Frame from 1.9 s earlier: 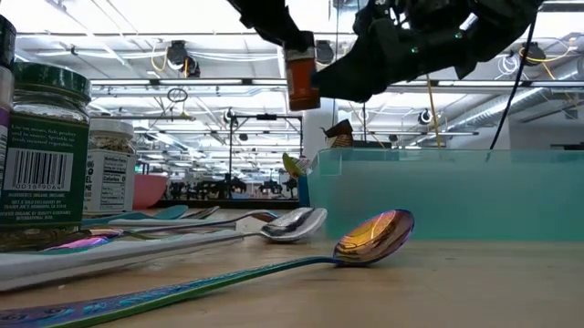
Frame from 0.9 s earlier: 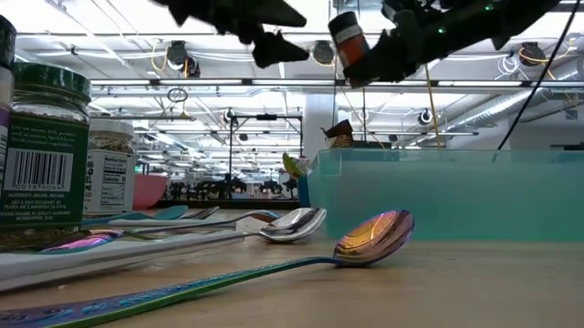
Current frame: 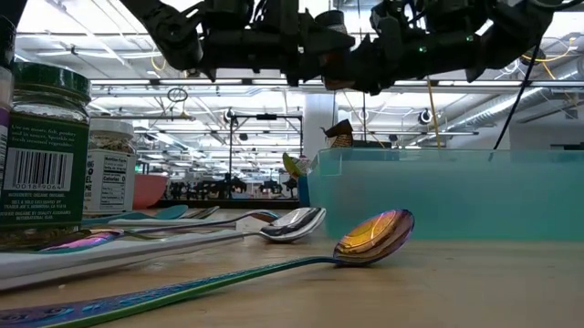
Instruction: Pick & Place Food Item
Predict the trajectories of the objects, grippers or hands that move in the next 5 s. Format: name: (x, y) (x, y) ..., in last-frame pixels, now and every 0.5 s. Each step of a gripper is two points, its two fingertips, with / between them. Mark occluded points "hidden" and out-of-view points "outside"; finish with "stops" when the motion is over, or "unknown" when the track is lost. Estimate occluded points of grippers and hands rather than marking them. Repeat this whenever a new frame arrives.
red spice jar with black lid: (334, 50) (331, 56) (329, 71) (334, 80) (369, 72) (406, 92) (449, 155) (465, 180) stops
robot's left gripper: (348, 60)/(354, 43) (342, 67)/(344, 61) (337, 90)/(339, 84) (336, 95)/(338, 90) (330, 94)/(334, 81) (295, 85)/(296, 66) (292, 94)/(295, 76) (292, 94)/(295, 76) (277, 79)/(279, 59) (198, 85)/(189, 56) (145, 145)/(111, 118)
robot's right gripper: (321, 72)/(323, 79) (355, 77)/(357, 86) (332, 39)/(336, 57) (319, 58)/(322, 71) (334, 42)/(335, 53) (411, 58)/(405, 75) (458, 124)/(448, 134) (461, 152)/(454, 156) (457, 114)/(445, 131) (441, 27)/(427, 46) (434, 15)/(422, 35)

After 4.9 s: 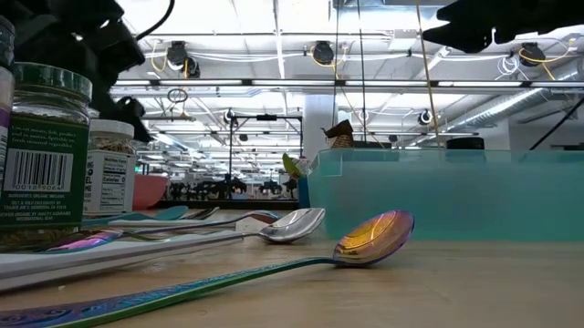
bagel seasoning jar with white lid: (109, 170) (114, 170) (147, 175) (148, 175) (153, 176) (157, 177) (159, 177) (208, 144) (285, 102) (306, 109) (308, 111)
robot's left gripper: (150, 139)/(118, 112) (151, 139)/(117, 119) (147, 149)/(124, 132) (137, 192)/(122, 189) (156, 165)/(137, 161) (172, 175)/(154, 173) (177, 185)/(162, 186) (215, 154)/(215, 152) (296, 106)/(297, 101) (314, 122)/(317, 120) (315, 121)/(318, 118)
robot's right gripper: (436, 14)/(423, 35) (432, 20)/(420, 39) (432, 19)/(419, 37) (432, 19)/(419, 37) (431, 17)/(419, 34) (431, 14)/(419, 31) (431, 14)/(419, 31) outside/(416, 18) (353, 30)/(355, 53) (308, 68)/(312, 89) (301, 80)/(307, 97)

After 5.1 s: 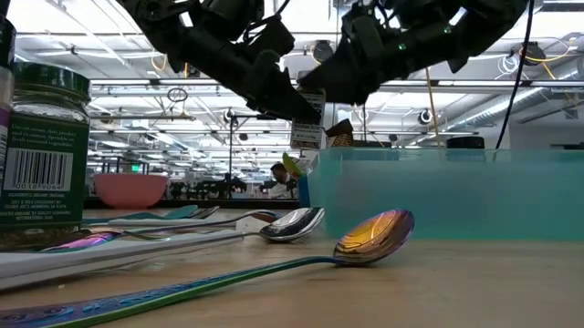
bagel seasoning jar with white lid: (308, 111) (317, 95) (366, 91) (378, 145) (375, 176) stops
herb jar with green label and lid: (43, 159) (43, 159) (43, 159) (43, 159) (43, 159) (43, 159) (43, 159) (43, 159) (45, 159) (64, 161) (100, 164)
robot's left gripper: (315, 121)/(318, 118) (314, 116)/(318, 112) (286, 101)/(287, 95) (287, 115)/(289, 111) (287, 116)/(289, 111) (283, 108)/(287, 99) (239, 37)/(223, 6) (127, 45)/outside (95, 91)/(9, 27) (106, 134)/(28, 106) (124, 130)/(90, 117)
robot's right gripper: (302, 84)/(307, 98) (306, 75)/(309, 85) (365, 56)/(364, 70) (363, 120)/(360, 130) (353, 148)/(351, 156) (358, 115)/(354, 130) (389, 1)/(373, 34) outside outside stops

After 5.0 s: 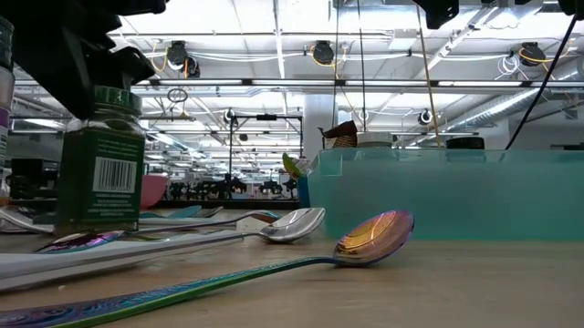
herb jar with green label and lid: (102, 164) (219, 43) (265, 24) (307, 5) (336, 0) (321, 0) (316, 0) (308, 0) (303, 0) (309, 33) (325, 55)
robot's left gripper: (125, 130)/(91, 117) (223, 21)/outside (261, 14)/outside outside outside outside outside outside outside (322, 55)/(323, 34) (345, 68)/(349, 50)
robot's right gripper: outside outside/(343, 15) (268, 39)/(277, 61) (287, 17)/(292, 32) outside/(318, 6) outside/(301, 12) outside/(300, 6) outside/(290, 6) (309, 12)/(306, 40) outside/(325, 10) (308, 2)/(310, 42)

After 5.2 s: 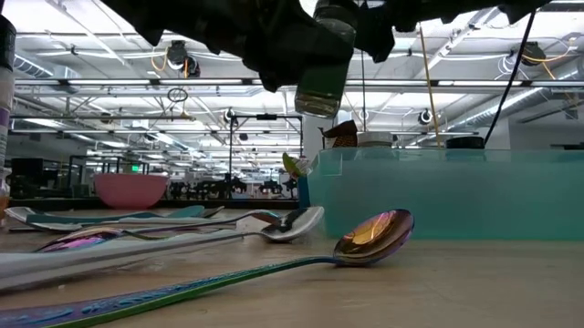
herb jar with green label and lid: (327, 58) (328, 54) (369, 75) (410, 96) (420, 151) (416, 179) stops
robot's left gripper: (344, 70)/(348, 52) (346, 65)/(350, 46) (345, 67)/(350, 44) (303, 36)/outside (299, 57)/(296, 31) (298, 60)/(294, 32) (296, 58)/(292, 29) outside outside outside outside
robot's right gripper: outside/(316, 33) (325, 12)/(324, 38) (327, 4)/(324, 26) (401, 42)/(396, 54) (414, 119)/(409, 127) (407, 138)/(403, 144) (403, 112)/(397, 123) (437, 17)/(415, 44) outside/(420, 21) stops

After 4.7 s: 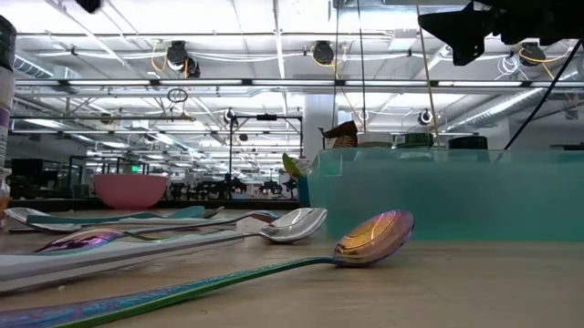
round spice jar with tan label: hidden hidden hidden hidden hidden hidden hidden hidden (295, 16) (304, 18) (316, 10)
robot's left gripper: (91, 4)/outside outside outside outside outside outside outside outside outside (289, 8)/outside (295, 8)/outside
robot's right gripper: outside/(419, 19) outside/(419, 21) outside/(419, 20) outside/(419, 21) outside/(419, 21) outside/(419, 21) outside/(419, 21) outside/(419, 18) (429, 4)/(411, 34) (339, 15)/(333, 40) (310, 38)/(310, 59)

